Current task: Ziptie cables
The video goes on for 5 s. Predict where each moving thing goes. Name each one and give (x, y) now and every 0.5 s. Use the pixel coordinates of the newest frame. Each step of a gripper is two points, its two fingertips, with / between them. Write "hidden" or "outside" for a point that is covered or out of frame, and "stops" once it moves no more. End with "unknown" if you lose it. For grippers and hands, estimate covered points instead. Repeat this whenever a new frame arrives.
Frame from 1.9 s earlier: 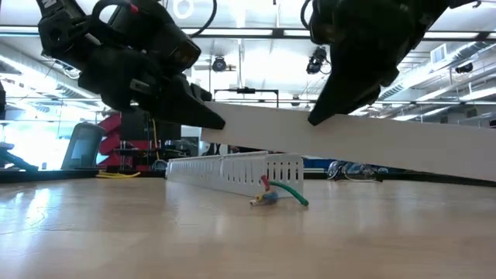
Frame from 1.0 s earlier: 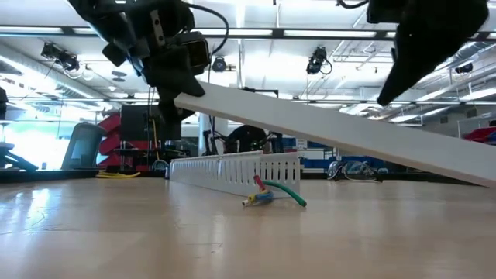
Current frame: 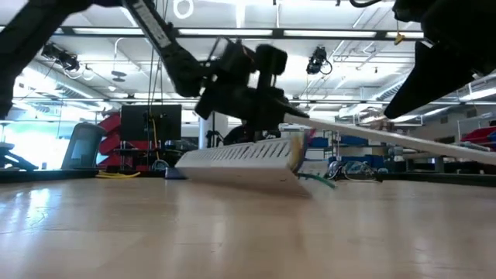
long white duct cover: (391, 139) (391, 148) (391, 158) (391, 164) (395, 172) (396, 173) (398, 179) stops
robot's left gripper: (310, 119)/(310, 119) (309, 134)/(310, 133) (309, 139)/(310, 138) (298, 146)/(298, 146) (287, 155)/(288, 154) (280, 162)/(289, 156) (275, 165)/(284, 158) (285, 152)/(293, 144) (284, 85)/(289, 76) (269, 60)/(274, 53) (213, 112)/(219, 106)
robot's right gripper: (388, 116)/(390, 115) (400, 117)/(401, 117) (404, 121)/(404, 120) (422, 144)/(423, 142) (426, 154)/(427, 153) (427, 154)/(428, 154) (427, 154)/(428, 154) (427, 154)/(427, 154) (424, 154)/(425, 153) (415, 149)/(416, 149) (412, 146)/(413, 147)

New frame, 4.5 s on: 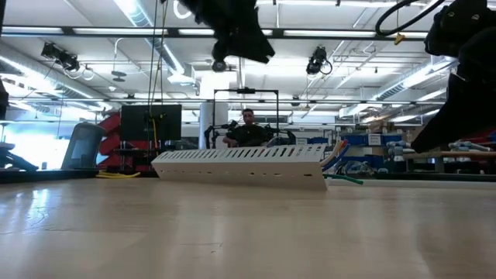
bundle of colored cables: (262, 166) (262, 166) (262, 166) (262, 166) (259, 173) (257, 177) stops
black zip tie: (271, 138) (271, 138) (271, 138) (271, 138) hidden hidden (228, 98) (233, 99) (243, 101) (250, 109) (257, 117)
robot's left gripper: (269, 60)/(274, 53) (213, 112)/(219, 106) (194, 132)/(200, 129) (195, 149)/(202, 146) (189, 158)/(195, 156) (195, 144)/(201, 140) (181, 107)/(184, 98) (202, 91)/(198, 81) (274, 105)/(272, 106) (289, 132)/(288, 134) (284, 135)/(283, 139)
robot's right gripper: (415, 149)/(416, 149) (412, 146)/(413, 147) (397, 145)/(399, 146) (383, 145)/(386, 145) (383, 145)/(386, 146) (384, 145)/(386, 146) (422, 166)/(424, 166) (416, 165)/(420, 166) (405, 158)/(408, 161) (398, 156)/(401, 159) (385, 158)/(388, 159)

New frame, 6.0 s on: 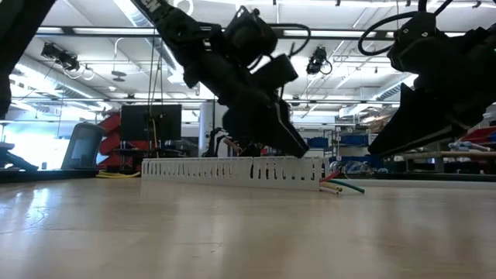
white slotted cable duct: (236, 172) (233, 172) (232, 171) (234, 171) (234, 171) (239, 171) (249, 171) (252, 171) stops
bundle of colored cables: (257, 177) (254, 177) (253, 177) (254, 177) (255, 177) (261, 177) (270, 177) (274, 177) stops
black zip tie: (273, 122) (274, 123) (276, 123) (278, 121) (281, 119) (286, 117) (289, 113) (291, 115) (289, 109) (280, 106) (281, 105)
robot's left gripper: (306, 149)/(302, 153) (306, 154)/(303, 160) (303, 152)/(302, 157) (309, 146)/(315, 146) (313, 145)/(319, 144) (322, 140)/(330, 133) (322, 125)/(327, 119) (319, 142)/(322, 131) (307, 137)/(308, 137) (269, 121)/(270, 119) (217, 113)/(214, 100)
robot's right gripper: (371, 153)/(374, 155) (371, 153)/(374, 155) (370, 152)/(373, 154) (371, 153)/(373, 154) (370, 152)/(372, 153) (369, 151)/(372, 153) (369, 151)/(371, 152) (368, 151)/(370, 152) (376, 156)/(378, 158) (438, 168)/(439, 171) outside

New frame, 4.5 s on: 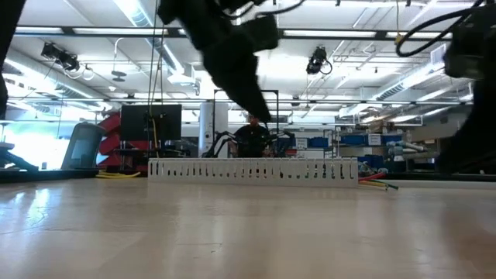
black zip tie: (280, 106) (281, 105) (282, 105) (282, 105) (282, 105) (282, 105) (282, 107) (282, 118) (285, 119) stops
robot's left gripper: (269, 121)/(270, 119) (217, 113)/(214, 100) (151, 154)/(144, 154) (225, 115)/(220, 93) (333, 135)/(342, 124) (362, 120)/(373, 115) (332, 140)/(335, 141) (315, 160)/(313, 160) (328, 156)/(326, 157) (339, 165)/(339, 171) (350, 154)/(353, 160)
robot's right gripper: (438, 168)/(439, 171) outside outside outside outside outside outside (493, 161)/(494, 166) (474, 162)/(476, 166) stops

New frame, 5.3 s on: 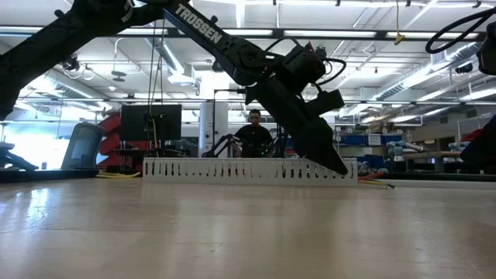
white slotted cable duct: (250, 171) (246, 171) (243, 171) (238, 170) (213, 170) (185, 170) (176, 170) stops
bundle of colored cables: (271, 177) (267, 176) (262, 176) (258, 176) (232, 176) (204, 176) (194, 176) (192, 176) stops
black zip tie: (288, 117) (282, 120) (276, 122) (270, 125) (241, 127) (211, 129) (201, 129) (198, 129) (196, 130) stops
robot's left gripper: (341, 164)/(346, 171) (332, 170)/(337, 175) (318, 174)/(323, 175) (309, 185)/(315, 187) (281, 181)/(285, 182) (252, 175)/(255, 176) (241, 185)/(243, 187) (243, 183)/(247, 184) (243, 182)/(247, 182) (259, 161)/(265, 159) (269, 162)/(276, 160)
robot's right gripper: (468, 161)/(470, 166) (444, 162)/(448, 165) (389, 147)/(393, 146) (393, 138)/(398, 138) (391, 138)/(395, 138) (327, 131)/(330, 131) (314, 137)/(317, 139) (295, 160)/(296, 161) (293, 160)/(298, 161) (290, 156)/(295, 158) (290, 156)/(295, 158)

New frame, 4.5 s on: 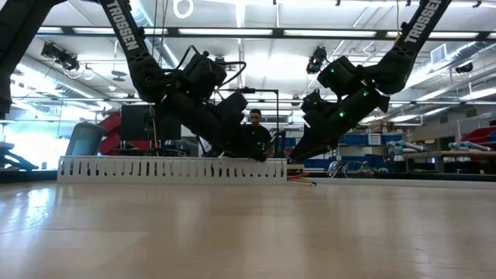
robot's left gripper: (259, 161)/(265, 159) (269, 162)/(276, 160) (266, 170)/(273, 164) (266, 172)/(274, 166) (276, 165)/(282, 159) (279, 171)/(283, 171) (282, 169)/(287, 169) (281, 171)/(285, 170) stops
robot's right gripper: (290, 156)/(295, 158) (290, 156)/(295, 158) (290, 155)/(295, 158) (290, 155)/(295, 158) (290, 155)/(295, 158) (290, 156)/(296, 158) (291, 157)/(296, 160) (295, 162)/(301, 164) (296, 163)/(302, 164) (286, 162)/(294, 164) (294, 178)/(301, 179)

